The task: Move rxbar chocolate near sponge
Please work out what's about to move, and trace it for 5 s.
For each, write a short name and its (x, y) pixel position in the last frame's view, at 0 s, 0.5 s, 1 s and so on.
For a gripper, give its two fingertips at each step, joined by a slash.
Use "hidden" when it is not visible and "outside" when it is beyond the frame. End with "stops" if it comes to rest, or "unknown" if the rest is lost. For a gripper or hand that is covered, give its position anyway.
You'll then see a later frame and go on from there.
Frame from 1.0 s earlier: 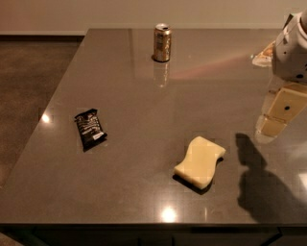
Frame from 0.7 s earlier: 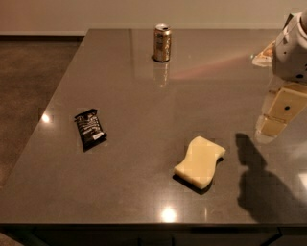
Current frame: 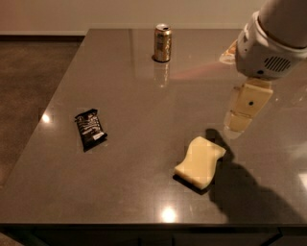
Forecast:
black rxbar chocolate bar: (91, 129) (91, 129) (91, 129) (91, 129) (91, 129) (91, 129) (91, 129) (91, 129) (91, 128) (104, 125) (125, 118)
robot gripper: (230, 136)/(222, 60) (188, 137)/(189, 63) (145, 137)/(156, 65) (99, 142)/(123, 78) (67, 149)/(103, 93) (53, 151)/(94, 103) (63, 148)/(97, 109) (73, 145)/(100, 115) (80, 141)/(97, 122) (95, 135)/(108, 120) (117, 127)/(129, 114)

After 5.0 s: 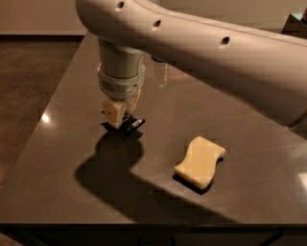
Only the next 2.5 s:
black rxbar chocolate bar: (125, 118) (146, 120) (164, 126) (181, 124) (188, 128) (189, 133)
yellow sponge: (200, 162) (200, 162) (200, 162) (200, 162) (201, 165) (201, 169)
robot gripper: (117, 127)/(129, 114) (138, 129)/(149, 115) (156, 135)/(169, 122) (171, 131)/(185, 119) (175, 131)/(195, 115) (173, 132)/(200, 112)

